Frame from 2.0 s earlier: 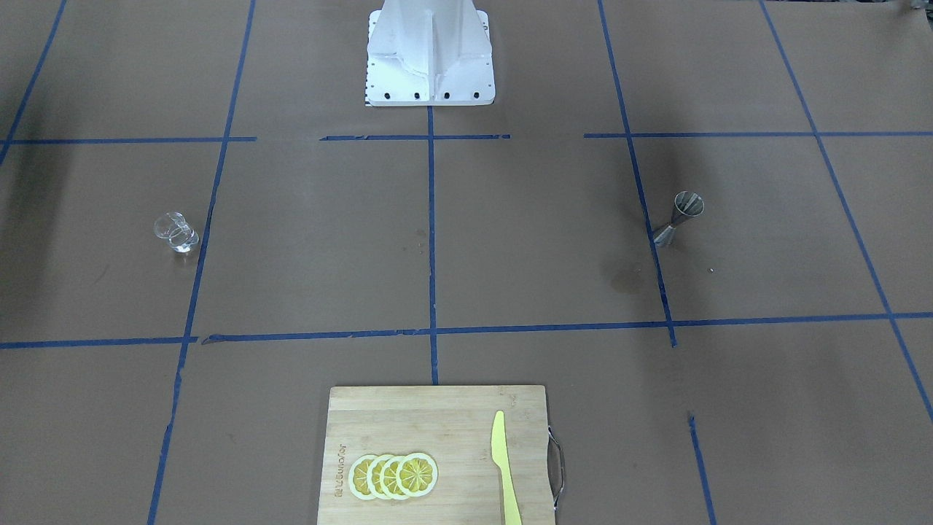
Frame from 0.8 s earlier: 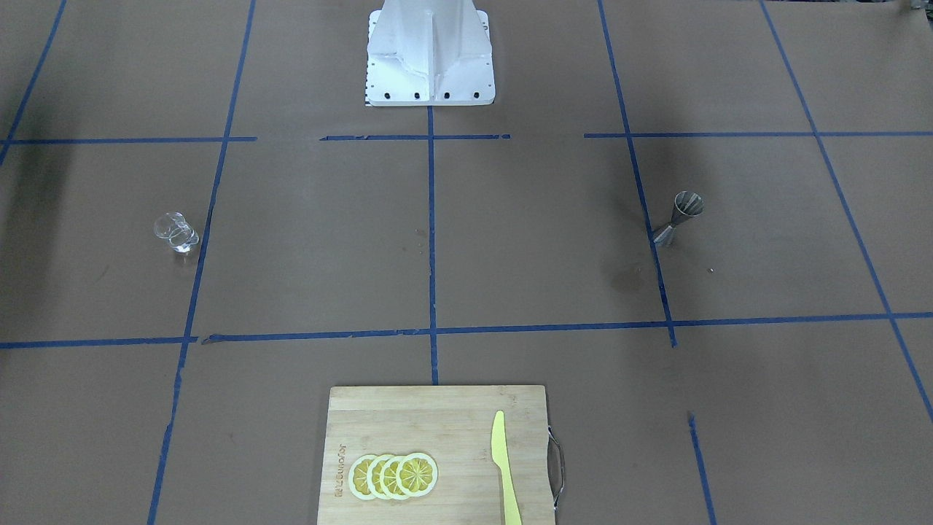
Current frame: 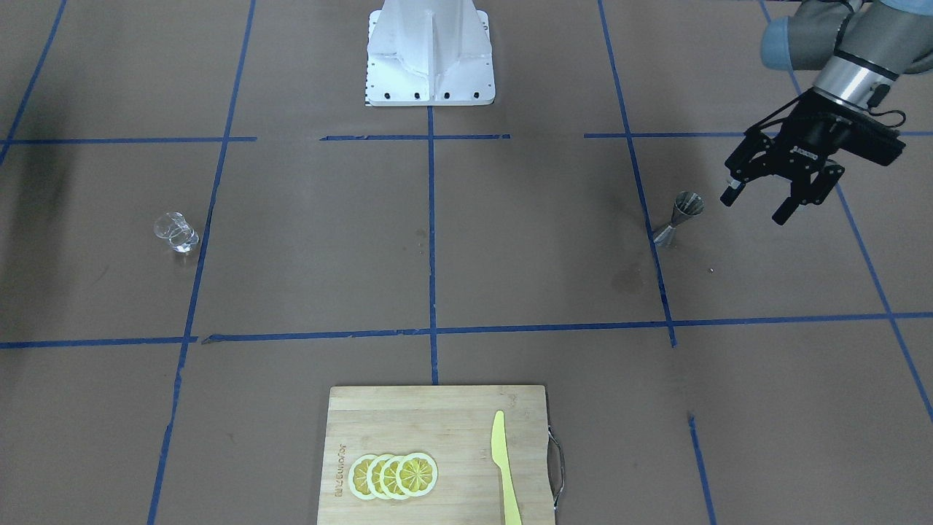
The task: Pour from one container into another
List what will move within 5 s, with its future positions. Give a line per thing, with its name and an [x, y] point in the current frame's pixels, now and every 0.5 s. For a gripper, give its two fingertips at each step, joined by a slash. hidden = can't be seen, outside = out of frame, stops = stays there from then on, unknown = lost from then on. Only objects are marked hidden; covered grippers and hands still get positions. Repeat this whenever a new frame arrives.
robot's left gripper: [777, 224]/[728, 206] [756, 207]/[705, 202] [725, 190]/[674, 188] [720, 190]/[670, 191] [712, 199]/[664, 200] [702, 210]/[655, 211] [702, 213]/[656, 215] [700, 219]/[654, 222] [702, 223]/[655, 226] [697, 226]/[656, 229] [692, 228]/[660, 230]

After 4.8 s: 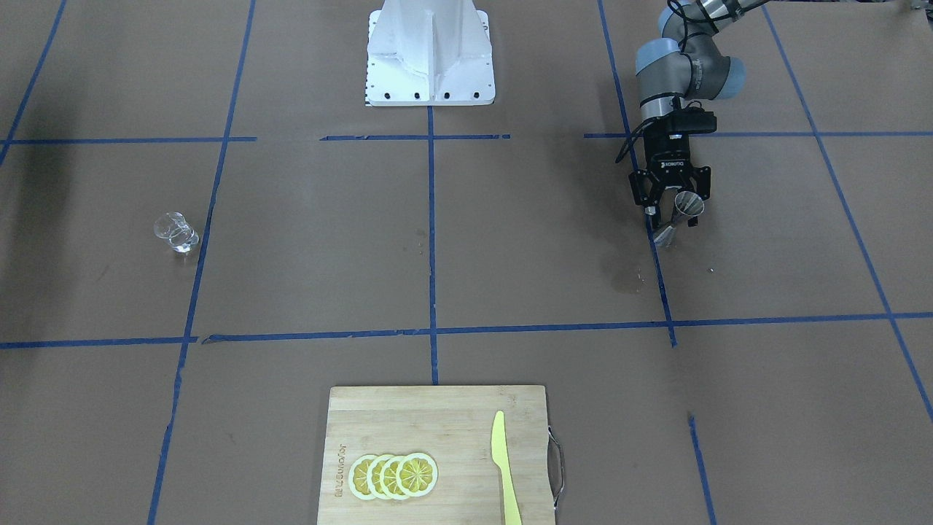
steel jigger: [678, 217] [678, 217] [678, 216] [679, 213] [679, 210] [630, 205] [564, 197] [517, 193] [486, 191] [456, 189] [443, 187]
robot's left gripper: [694, 227]/[659, 229] [690, 229]/[662, 231] [689, 232]/[670, 233] [688, 232]/[677, 233] [679, 225]/[668, 225] [633, 217]/[620, 216] [572, 211]/[559, 210] [508, 208]/[496, 206] [479, 206]/[468, 203] [451, 206]/[440, 202] [445, 207]/[434, 202]
robot's right gripper: outside outside outside outside outside outside [26, 207]/outside [121, 191]/[55, 215] [179, 175]/[115, 194] [193, 165]/[130, 184] [208, 160]/[147, 180]

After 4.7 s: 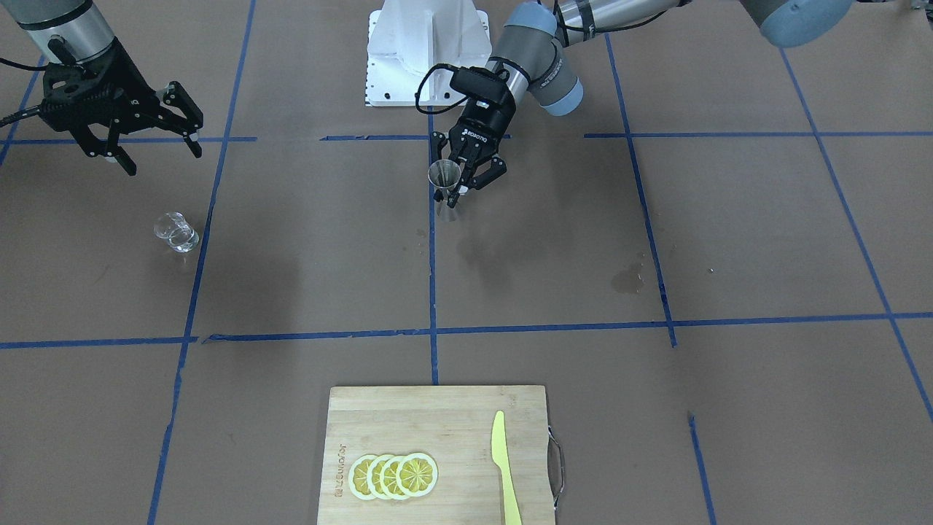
steel jigger: [446, 188] [442, 187] [437, 186] [426, 181] [420, 185] [415, 184] [411, 182] stops
robot's left gripper: [449, 207]/[438, 202] [442, 206]/[432, 201] [439, 204]/[428, 199] [425, 198]/[416, 192] [419, 203]/[410, 196] [415, 203]/[406, 196] [410, 202]/[401, 195] stops
robot's right gripper: [195, 164]/[132, 183] [215, 158]/[155, 178] [242, 172]/[184, 180] [242, 180]/[188, 180] [228, 188]/[174, 186] [219, 196]/[168, 195] [209, 209]/[158, 209] [203, 222]/[153, 221] [201, 229]/[152, 227] [208, 233]/[160, 231] [201, 241]/[153, 238]

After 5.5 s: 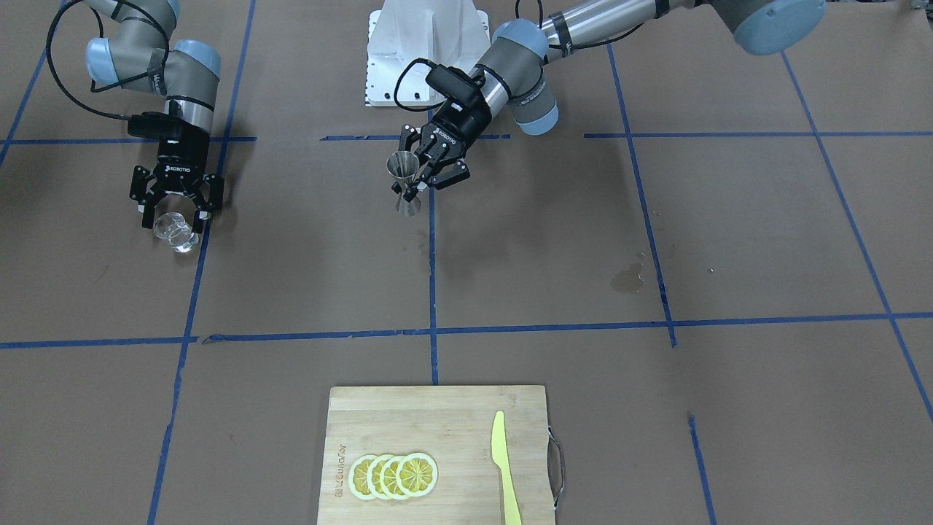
small clear glass cup: [176, 233] [176, 233] [176, 233] [176, 233] [176, 232] [198, 224] [235, 204] [277, 178] [320, 152] [341, 140] [353, 136]
robot's right gripper: [196, 250]/[149, 247] [200, 255]/[153, 251] [202, 256]/[156, 253] [203, 258]/[158, 255] [195, 261]/[167, 258] [215, 253]/[186, 254] [249, 235]/[218, 239] [274, 184]/[239, 191] [339, 162]/[303, 168] [365, 154]/[328, 159] [379, 147]/[343, 150]

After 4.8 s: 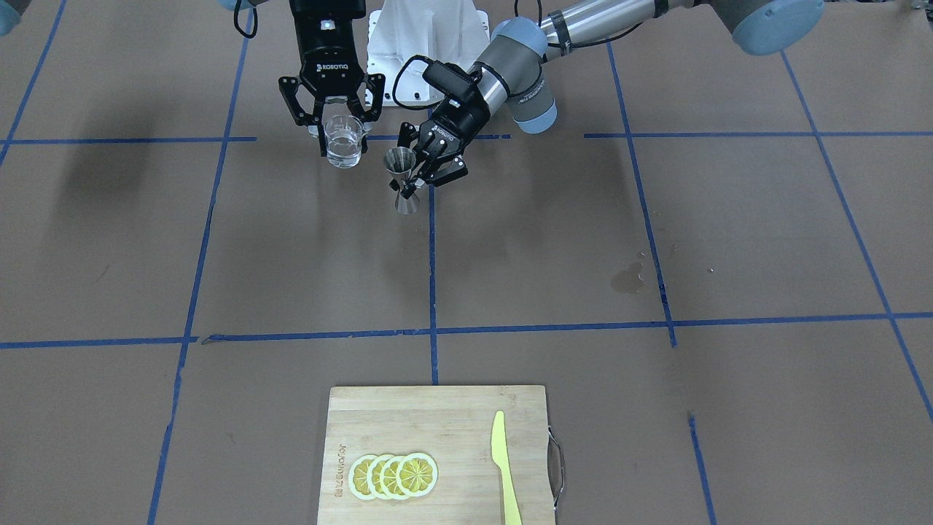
small clear glass cup: [343, 140] [370, 131] stops
robot's right gripper: [370, 152]/[333, 155] [390, 142]/[355, 143] [394, 140]/[360, 140] [388, 145]/[356, 142] [386, 145]/[356, 141] [383, 146]/[354, 141] [383, 146]/[355, 139] [379, 147]/[352, 139] [375, 149]/[350, 139] stops

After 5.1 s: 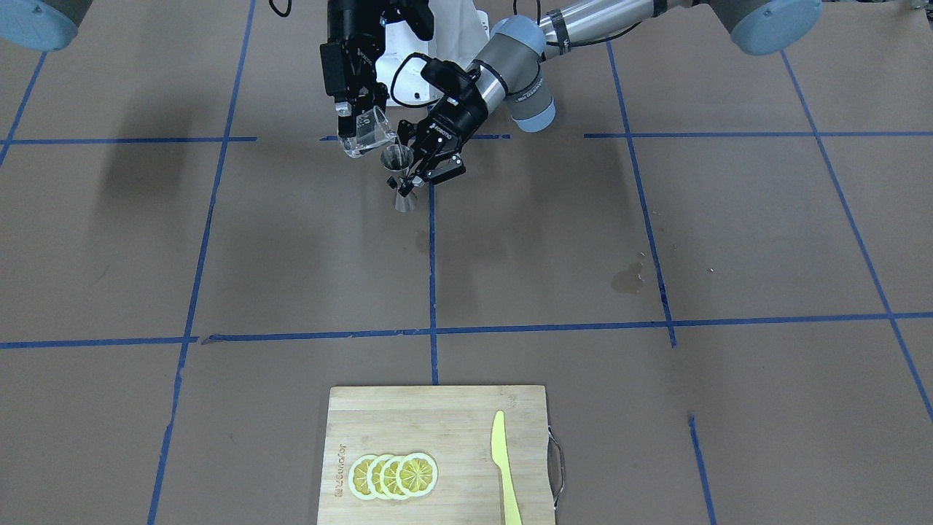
steel jigger: [399, 176] [399, 176] [398, 175] [398, 175] [398, 175] [401, 175] [431, 174] [513, 171] [595, 168] [651, 169] [682, 174]
small clear glass cup: [366, 133] [362, 134] [361, 133] [365, 126] [368, 118] [343, 123] [317, 131] [291, 146] [265, 162] [252, 170] [252, 171]
robot's left gripper: [399, 194]/[391, 188] [398, 194]/[389, 187] [397, 194]/[389, 187] [397, 194]/[389, 187] [397, 193]/[388, 186] [398, 193]/[389, 187] [411, 190]/[402, 184] [472, 191]/[461, 185] [583, 192]/[571, 188] [676, 189]/[662, 187] [707, 194]/[694, 193]
robot's right gripper: [369, 149]/[351, 136] [363, 153]/[347, 140] [361, 151]/[346, 138] [363, 142]/[346, 129] [376, 133]/[352, 123] [370, 134]/[336, 130] [328, 150]/[291, 152] [287, 176]/[252, 180] [274, 188]/[239, 192] stops

